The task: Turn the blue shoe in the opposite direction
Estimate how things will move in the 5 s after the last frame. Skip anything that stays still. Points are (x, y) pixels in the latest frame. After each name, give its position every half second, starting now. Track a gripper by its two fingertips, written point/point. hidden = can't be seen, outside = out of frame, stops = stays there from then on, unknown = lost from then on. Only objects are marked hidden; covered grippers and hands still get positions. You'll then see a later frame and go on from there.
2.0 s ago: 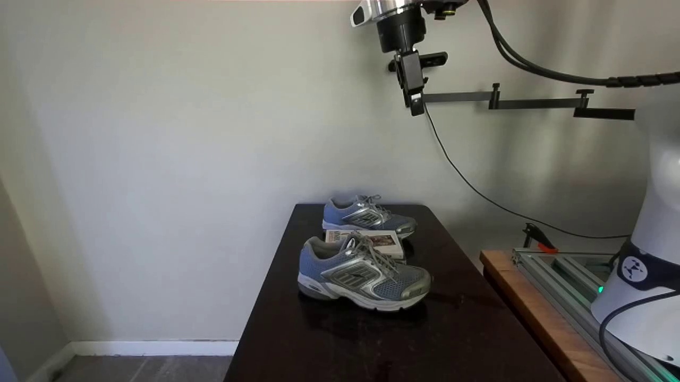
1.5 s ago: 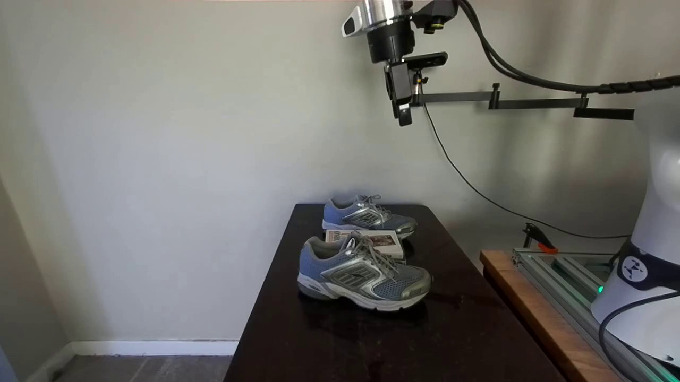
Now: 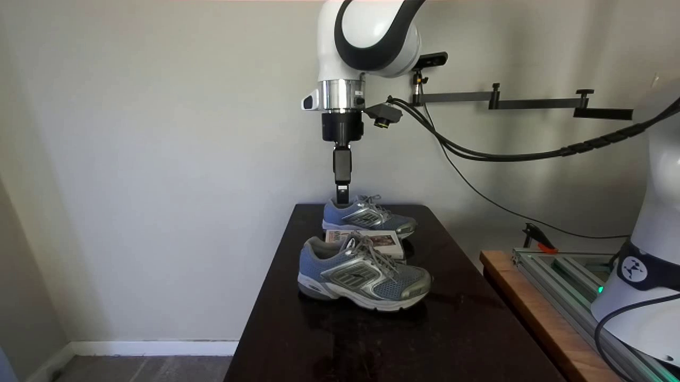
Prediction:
blue and silver running shoe: (362, 277) (362, 277) (362, 277) (362, 277) (362, 277) (362, 277) (362, 277) (359, 277) (364, 278) (377, 278) (374, 278)
gripper: (343, 191)/(343, 203) (332, 193)/(334, 206) (315, 234)/(324, 249) (302, 229)/(314, 245) (299, 227)/(314, 242) (301, 233)/(322, 248) (297, 246)/(323, 262) (300, 260)/(316, 271) (311, 256)/(313, 258) (327, 250)/(327, 253) (332, 243)/(332, 245)

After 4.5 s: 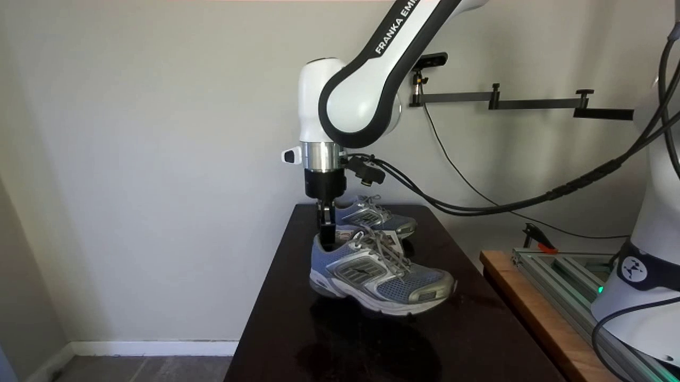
blue and silver running shoe: (377, 278) (375, 278) (372, 278) (345, 288) (332, 297) (321, 306) (310, 306) (297, 288) (298, 283) (300, 284) (305, 281)
gripper: (326, 251)/(327, 253) (332, 243)/(332, 245) (331, 245)/(330, 247) (335, 247)/(332, 248) (337, 247)/(334, 249) (342, 258)/(338, 259) (348, 262)/(343, 263) (353, 254)/(348, 255) (358, 253)/(353, 253) (365, 263)/(361, 263) (373, 273)/(369, 272)

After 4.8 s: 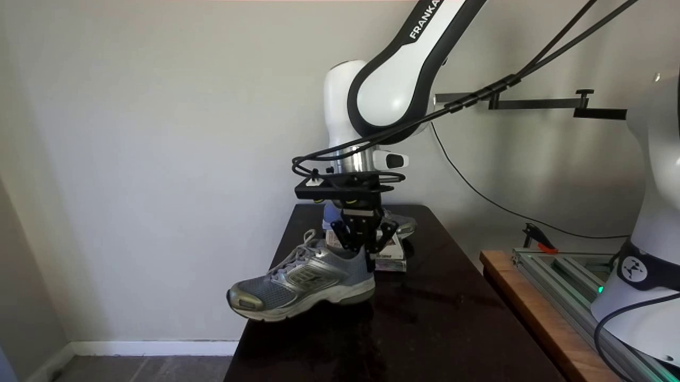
blue and silver running shoe: (303, 282) (309, 278) (317, 277) (325, 280) (331, 286) stops
gripper: (370, 268)/(366, 268) (374, 275)/(370, 274) (378, 278)/(375, 276) (387, 279)/(383, 277) (397, 280)/(384, 274) (396, 267)/(363, 254) (402, 258)/(360, 248) (422, 235)/(373, 237) (409, 209)/(363, 216) (406, 206)/(360, 213) (405, 206)/(363, 219)

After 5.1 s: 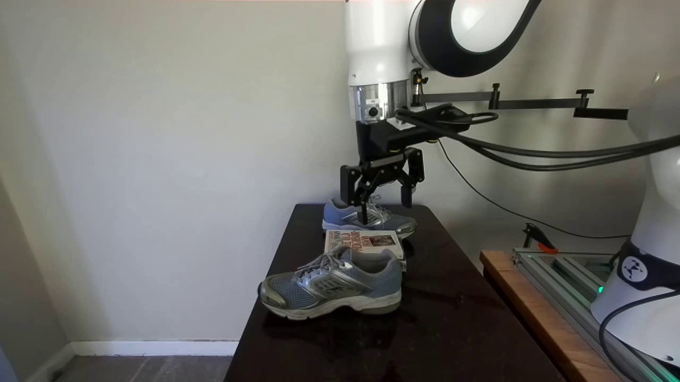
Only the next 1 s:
gripper: (404, 206)/(364, 220) (395, 201)/(370, 222) (383, 193)/(377, 215)

